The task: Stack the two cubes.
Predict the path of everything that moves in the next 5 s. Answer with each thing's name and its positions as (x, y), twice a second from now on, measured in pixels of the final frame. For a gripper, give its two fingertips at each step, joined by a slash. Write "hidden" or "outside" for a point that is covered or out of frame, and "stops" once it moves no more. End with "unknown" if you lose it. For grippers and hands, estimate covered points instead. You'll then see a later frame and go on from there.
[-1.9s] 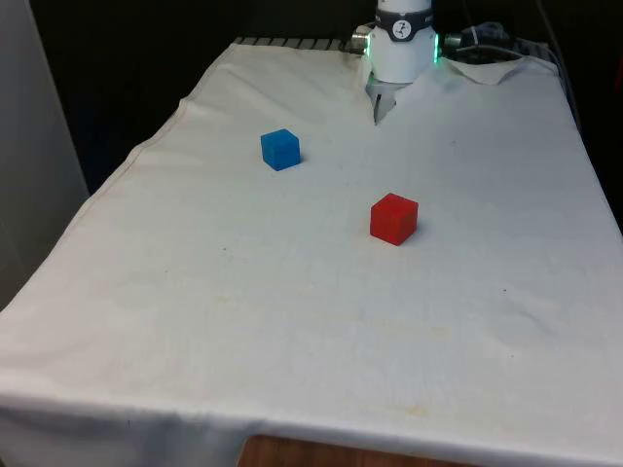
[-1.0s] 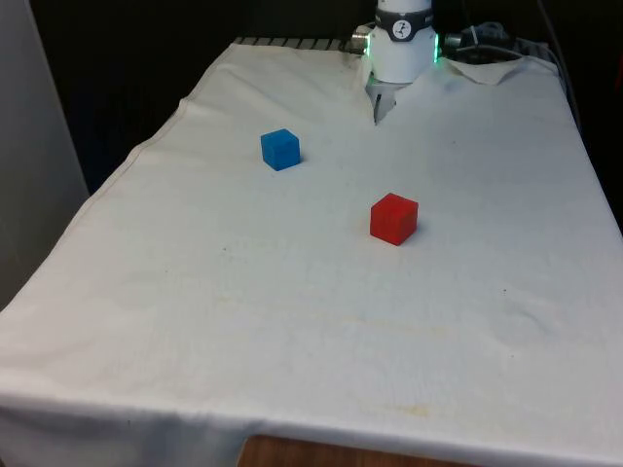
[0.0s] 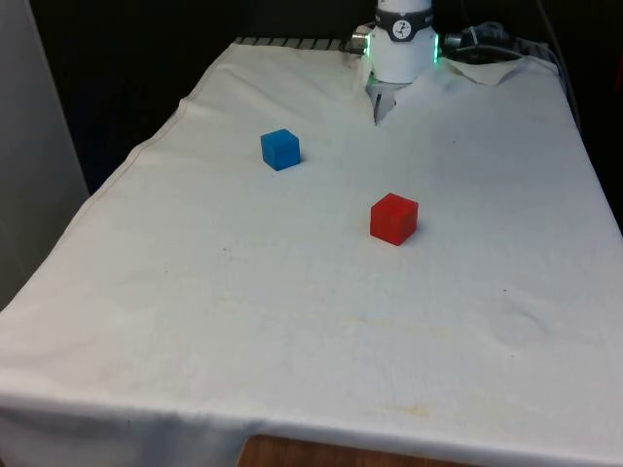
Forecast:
black robot gripper: outside outside outside outside (307, 39)/(363, 52) (304, 54)/(357, 66) (298, 62)/(347, 76) (295, 77)/(340, 93) (294, 91)/(335, 109) (289, 91)/(328, 111) (281, 100)/(318, 120)

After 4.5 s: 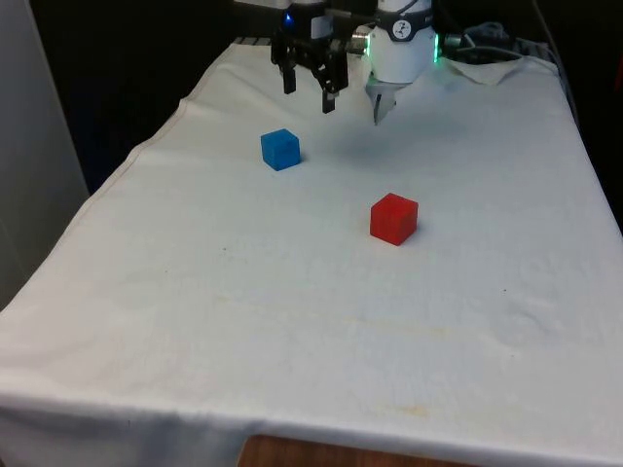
black robot gripper: (289, 91)/(328, 111) (281, 100)/(318, 120) (274, 110)/(309, 128) (267, 118)/(300, 136) (265, 122)/(298, 139) (262, 128)/(294, 147) (258, 134)/(289, 155) (261, 135)/(288, 155) (264, 136)/(287, 155) (267, 137)/(286, 156) (272, 131)/(293, 151)

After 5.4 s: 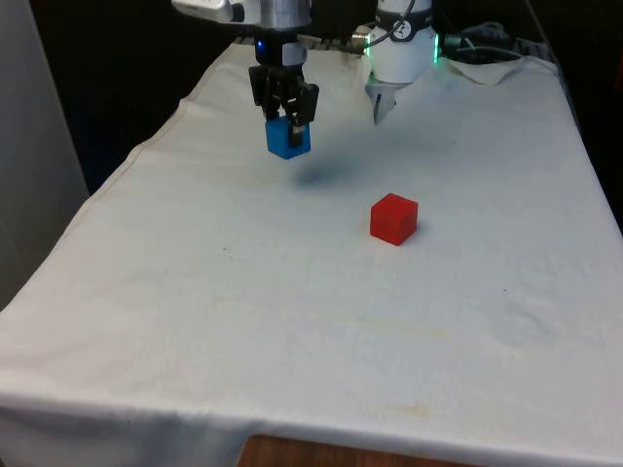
blue cube: (288, 137) (289, 125) (294, 121) (299, 117) (311, 117) (333, 126) (352, 133) (380, 140) (413, 149) (422, 165) (404, 177)
black robot gripper: (274, 125)/(295, 145) (274, 113)/(297, 134) (278, 108)/(304, 130) (282, 104)/(311, 125) (294, 104)/(324, 125) (315, 114)/(348, 134) (332, 127)/(369, 143) (359, 139)/(399, 150) (391, 149)/(432, 159) (400, 166)/(441, 175) (383, 176)/(423, 188)

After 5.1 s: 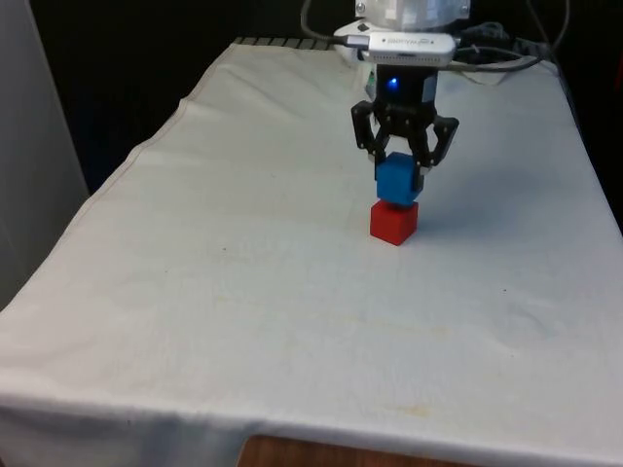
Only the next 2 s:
blue cube: (399, 179) (401, 184) (403, 193) stops
black robot gripper: (379, 178)/(419, 190) (381, 184)/(421, 195) (379, 190)/(425, 202) (371, 178)/(434, 195) (370, 160)/(436, 175)

